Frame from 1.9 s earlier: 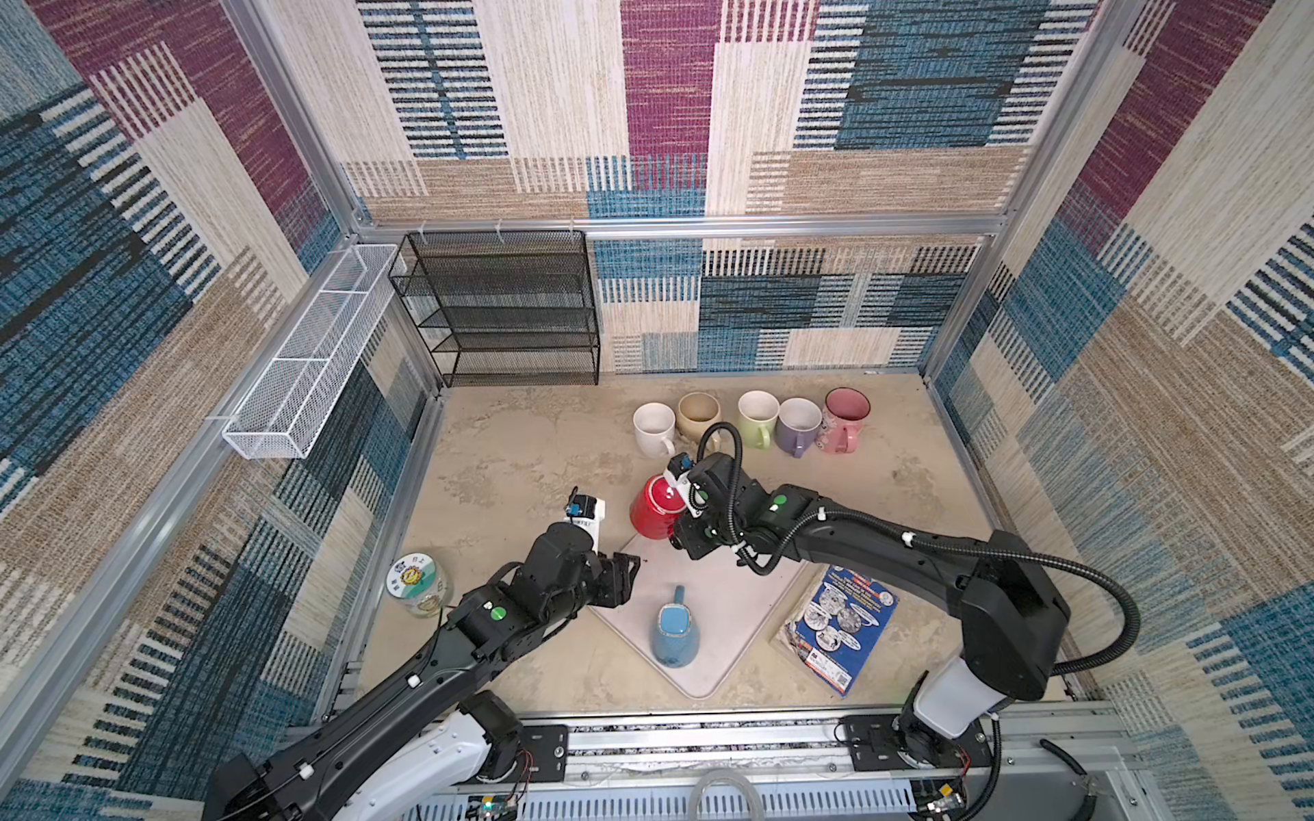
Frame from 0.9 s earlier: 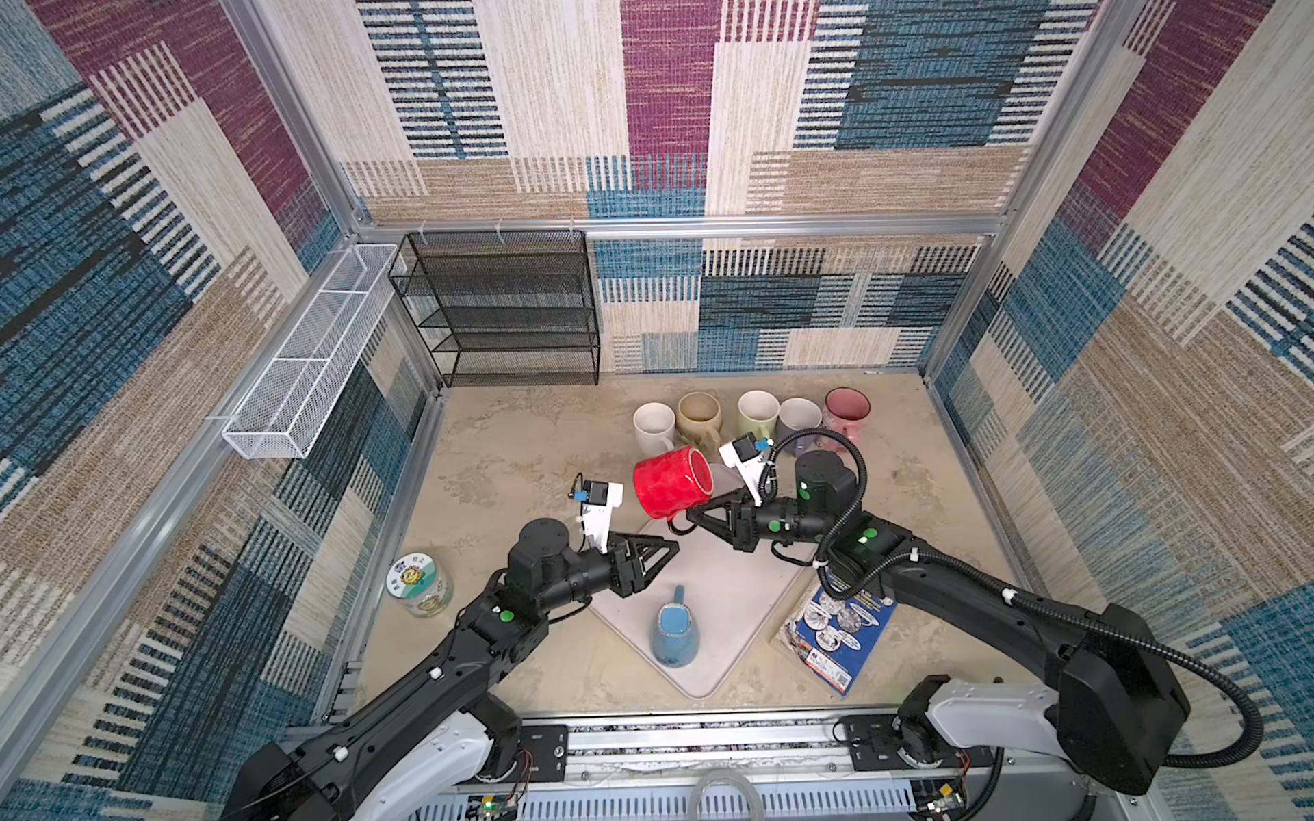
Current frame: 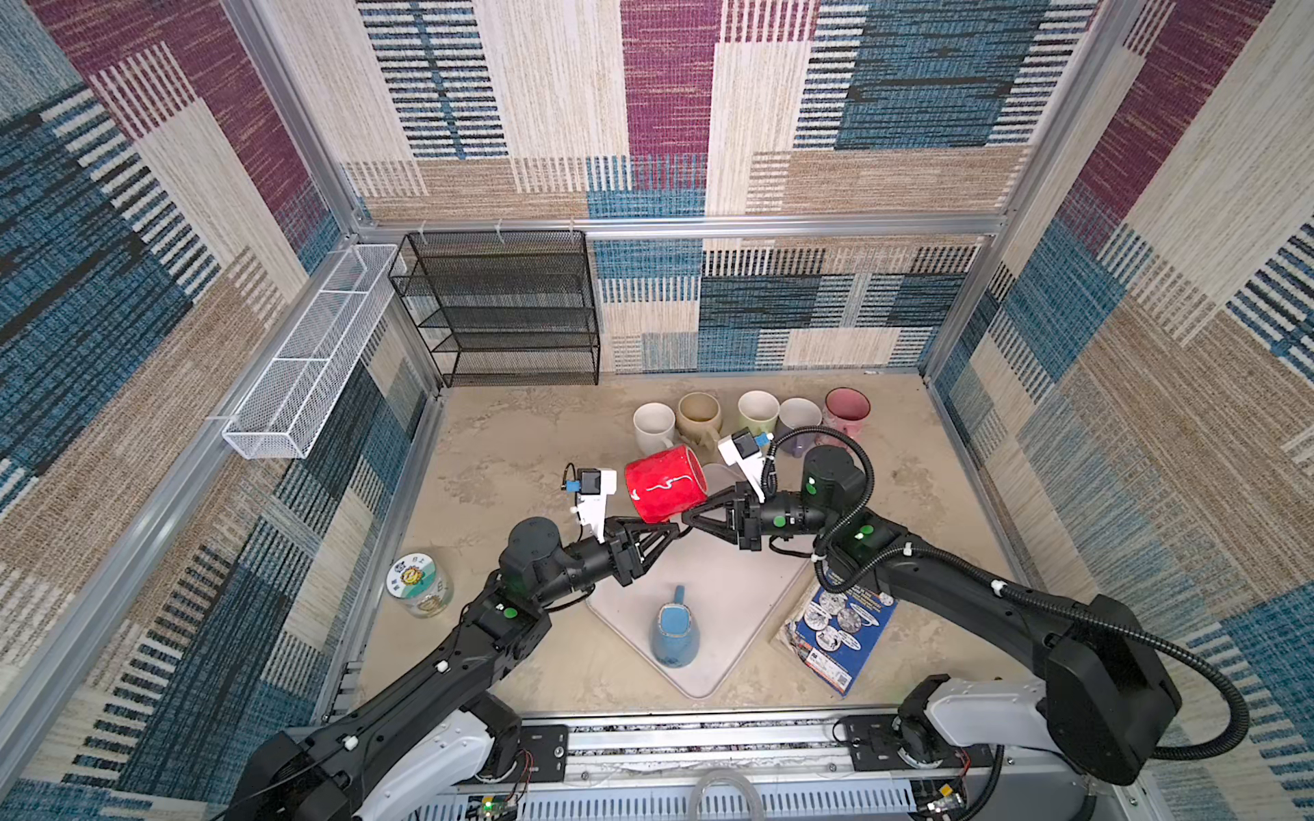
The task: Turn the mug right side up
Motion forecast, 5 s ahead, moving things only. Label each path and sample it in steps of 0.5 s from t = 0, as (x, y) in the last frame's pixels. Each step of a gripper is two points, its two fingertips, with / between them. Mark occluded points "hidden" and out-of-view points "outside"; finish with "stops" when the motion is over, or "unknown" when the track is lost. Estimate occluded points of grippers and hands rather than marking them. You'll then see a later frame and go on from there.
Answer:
red mug: (665, 482) (671, 468) (668, 467) (659, 471) (630, 485) (599, 486) (593, 471) (580, 458) (575, 439) (581, 427) (595, 429)
robot's left gripper: (667, 521)/(676, 526) (673, 509)/(677, 511) (670, 505)/(675, 507) (657, 511)/(661, 513) (628, 522)/(634, 522) (598, 521)/(606, 519) (588, 508)/(597, 507) (575, 491)/(584, 489) (571, 472)/(580, 470) (576, 452)/(585, 451) (590, 453)/(598, 452)
robot's right gripper: (682, 518)/(683, 515) (682, 508)/(682, 505) (679, 502)/(680, 498) (678, 512)/(682, 498) (682, 511)/(691, 499) (691, 521)/(707, 506) (696, 527)/(719, 511) (702, 531)/(727, 515) stops

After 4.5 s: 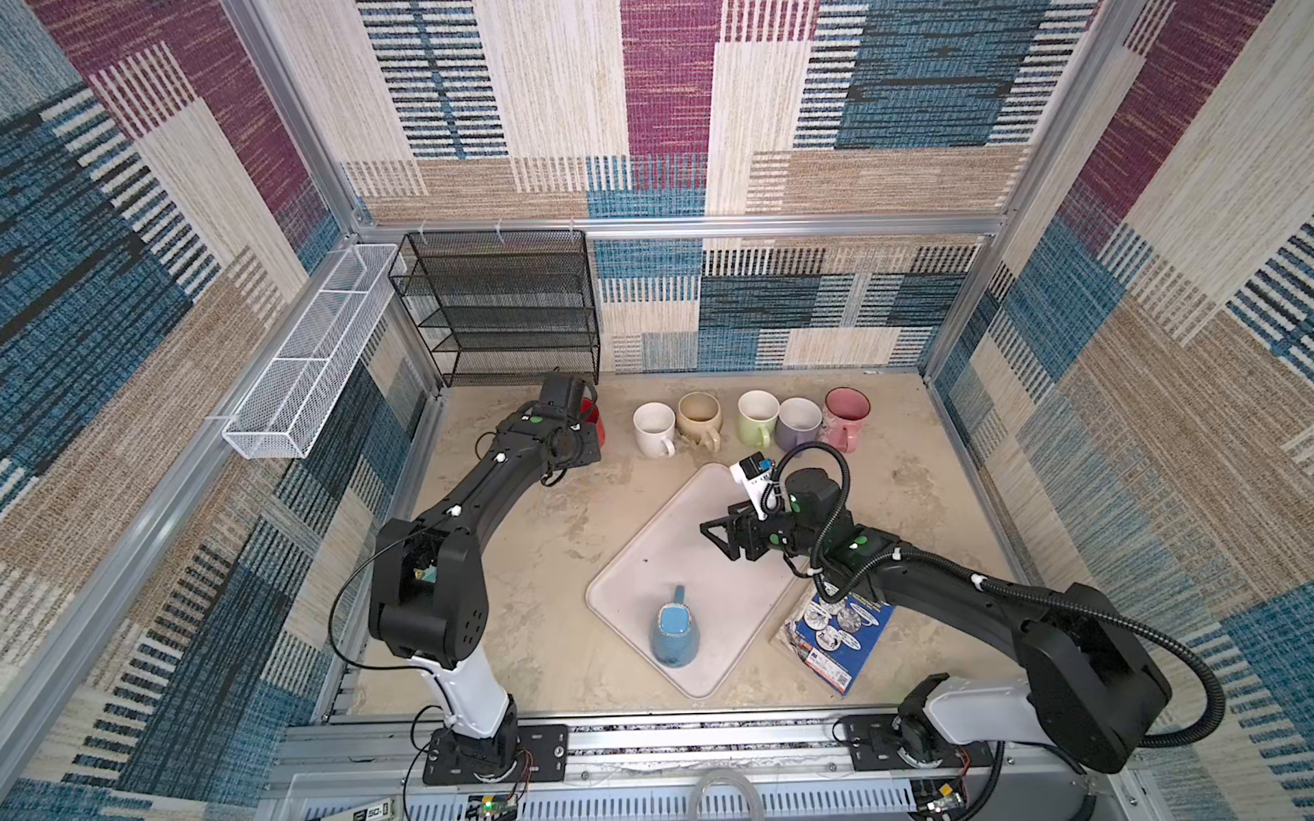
red mug: (581, 427) (595, 429) (606, 440) stops
robot's left gripper: (576, 452)/(585, 451) (590, 453)/(598, 452) (601, 461)/(608, 460) (602, 464)/(610, 464) (594, 463)/(619, 461) (577, 472)/(625, 468) (593, 552)/(643, 562) (610, 600)/(655, 620) (612, 621)/(655, 644) (639, 625)/(680, 653) (623, 608)/(666, 630)

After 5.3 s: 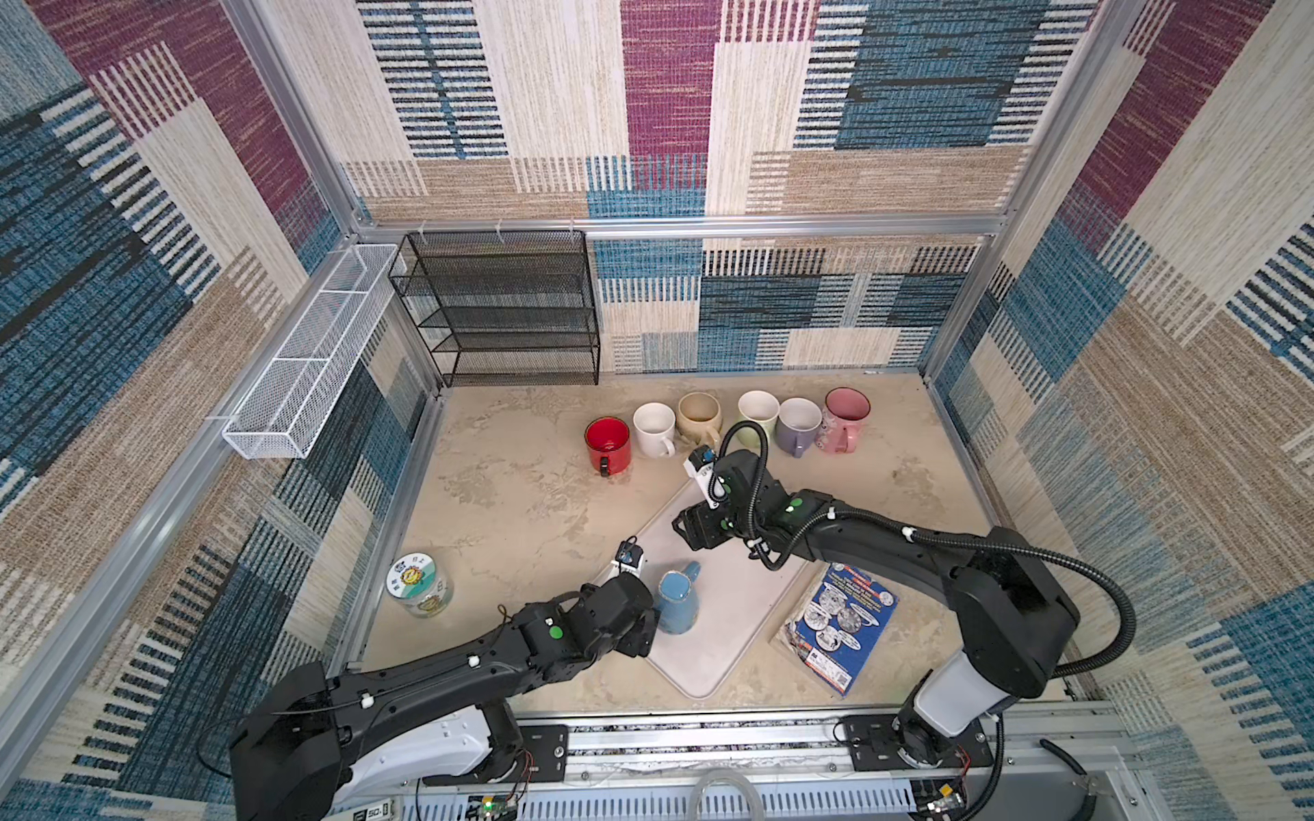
light blue mug: (676, 599) (686, 595) (687, 600) (687, 604) (687, 592) (686, 570) (686, 565) (686, 564) (684, 560) stops
robot's left gripper: (611, 599)/(654, 615) (619, 582)/(660, 595) (623, 592)/(664, 611) (634, 610)/(673, 633) (650, 600)/(690, 622) (637, 577)/(677, 591) (637, 562)/(678, 575) (621, 564)/(664, 576) (616, 566)/(659, 578) stops
robot's right gripper: (675, 525)/(707, 509) (687, 534)/(718, 520) (703, 557)/(732, 542) (710, 568)/(739, 553) (711, 569)/(740, 554) (711, 571)/(739, 557) (716, 557)/(742, 545) (704, 562)/(726, 546) (693, 572)/(709, 558) stops

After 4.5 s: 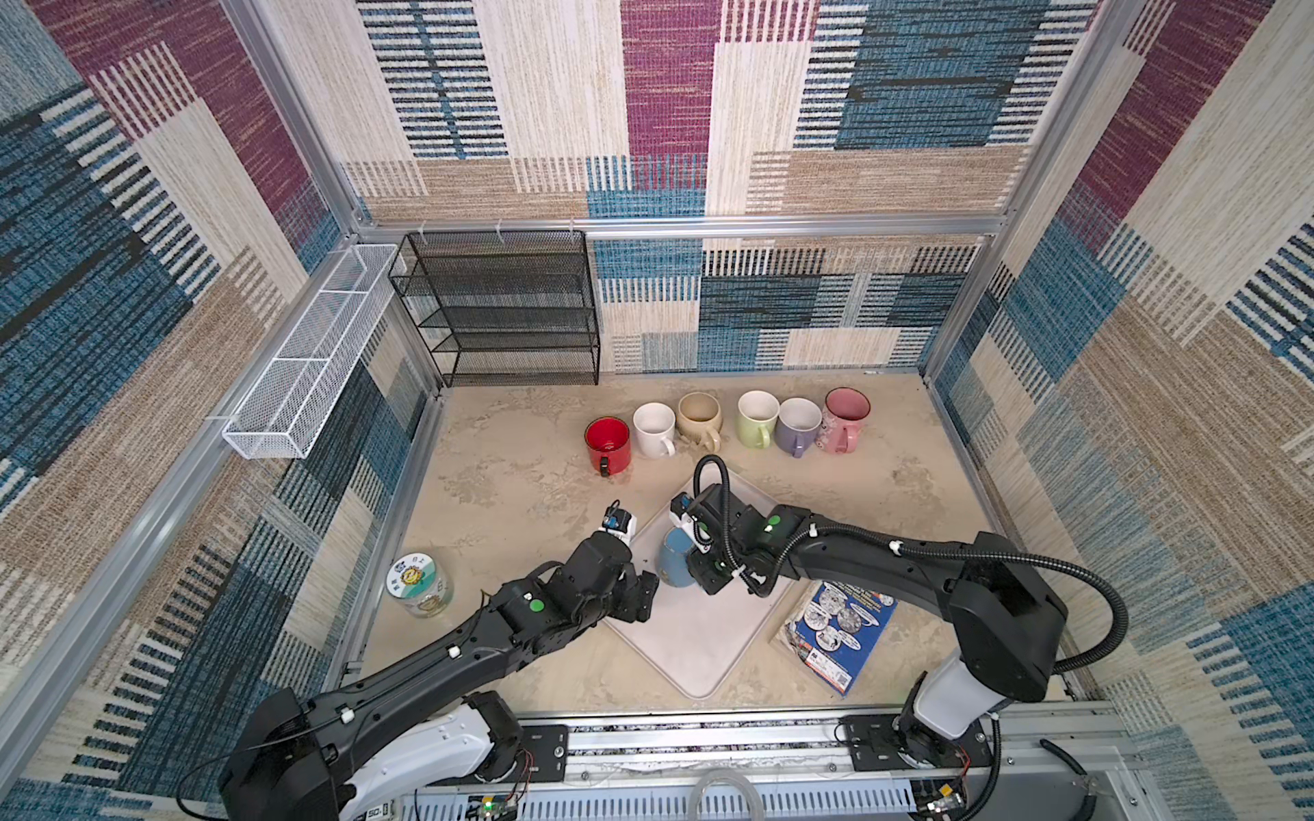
light blue mug: (680, 556) (680, 554) (680, 550) (692, 518) (702, 499) (702, 498) (698, 501) (698, 503) (698, 497) (693, 495) (673, 491)
robot's left gripper: (613, 570)/(656, 582) (611, 572)/(654, 583) (609, 575)/(651, 585) (630, 577)/(668, 590) (646, 573)/(679, 584) (679, 562)/(696, 572) (685, 546)/(697, 559) (686, 536)/(696, 544) (689, 531)/(696, 536) (693, 530)/(695, 532) (673, 523)/(677, 525)
robot's right gripper: (691, 572)/(704, 562) (694, 569)/(701, 563) (694, 566)/(700, 562) (696, 547)/(702, 543) (722, 522)/(726, 518) (716, 527)/(718, 523) (715, 533)/(715, 529) (713, 538)/(713, 534) (710, 533)/(709, 529) (707, 530)/(707, 527) (701, 545)/(704, 528)

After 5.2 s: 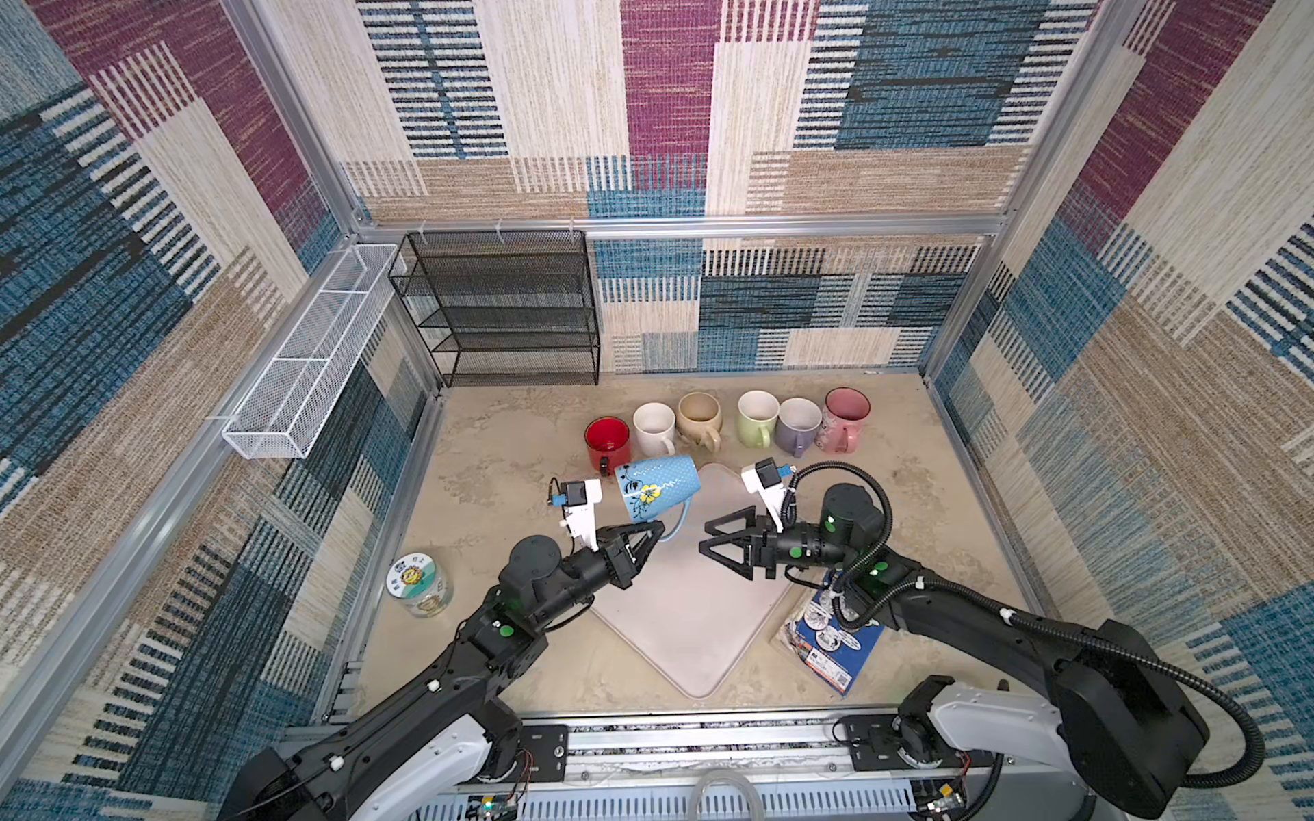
light blue mug: (657, 486) (618, 486) (579, 476) (558, 459) (554, 444) stops
robot's left gripper: (657, 524)/(661, 525) (610, 524)/(618, 523) (565, 518)/(574, 517) (546, 494)/(555, 494) (545, 470)/(553, 471) (544, 467)/(552, 468) (546, 467)/(554, 469) (547, 472)/(555, 473) (544, 468)/(560, 471) (529, 451)/(568, 458) (502, 461)/(559, 464)
robot's right gripper: (700, 547)/(705, 529) (706, 533)/(721, 514) (715, 534)/(734, 517) (718, 544)/(739, 527) (717, 544)/(740, 528) (715, 544)/(738, 528) (714, 544)/(738, 528) (713, 543)/(737, 527) (714, 541)/(738, 525) (716, 536)/(741, 519) (724, 516)/(762, 498)

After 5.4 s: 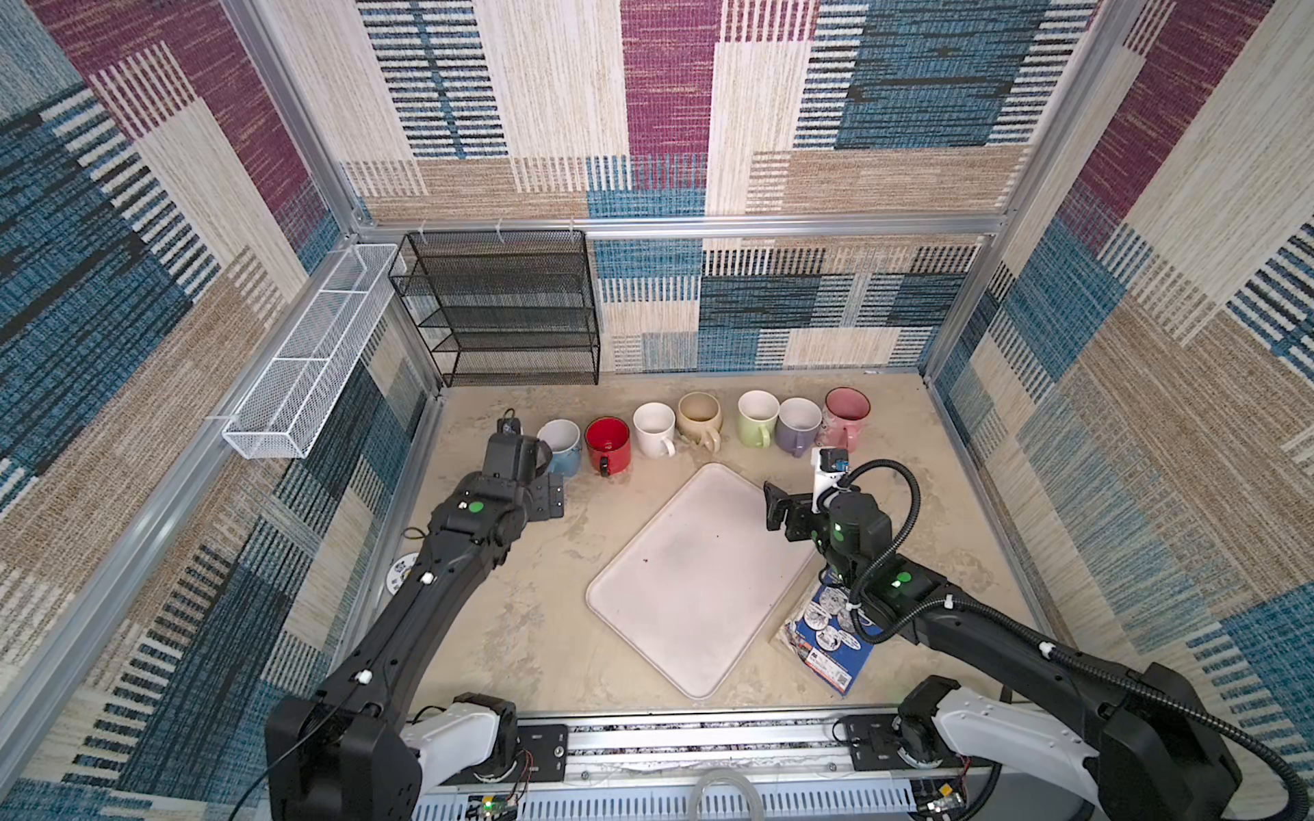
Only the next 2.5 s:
robot's right gripper: (767, 485)/(819, 480) (836, 473)/(894, 483) (869, 482)/(924, 501) (872, 484)/(929, 497) (859, 473)/(913, 479) (856, 474)/(910, 479)

